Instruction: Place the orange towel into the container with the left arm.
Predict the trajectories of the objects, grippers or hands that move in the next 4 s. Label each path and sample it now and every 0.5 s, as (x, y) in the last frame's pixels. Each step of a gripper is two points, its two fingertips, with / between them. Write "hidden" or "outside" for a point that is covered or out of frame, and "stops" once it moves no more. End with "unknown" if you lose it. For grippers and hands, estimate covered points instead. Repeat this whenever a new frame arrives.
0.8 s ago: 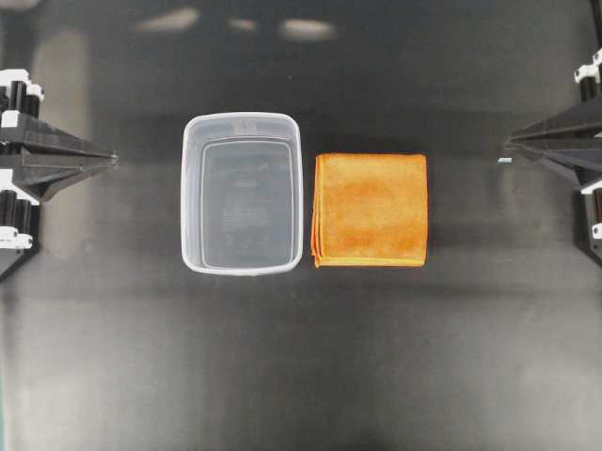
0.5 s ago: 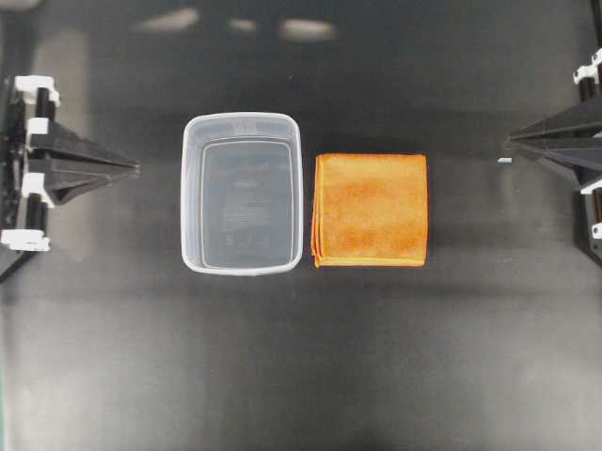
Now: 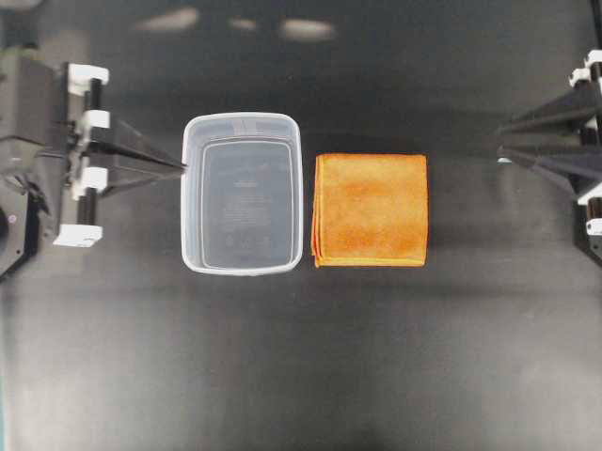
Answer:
orange towel: (370, 210) (370, 210) (370, 210) (370, 210) (373, 213) (382, 208) (348, 196) (265, 190) (242, 185)
robot's left gripper: (198, 163)/(198, 171) (267, 147)/(267, 203) (355, 164)/(351, 232) (382, 179)/(377, 238) (376, 186)/(371, 240) (381, 217)/(380, 225) (381, 180)/(380, 191) (253, 176)/(251, 187) (239, 172)/(238, 183)
robot's right gripper: (550, 168)/(547, 132) (547, 186)/(543, 105) (558, 186)/(554, 104) (578, 187)/(571, 105) (578, 188)/(571, 107) (583, 187)/(577, 106) (586, 188)/(579, 107) (590, 187)/(583, 106) (592, 186)/(585, 105)

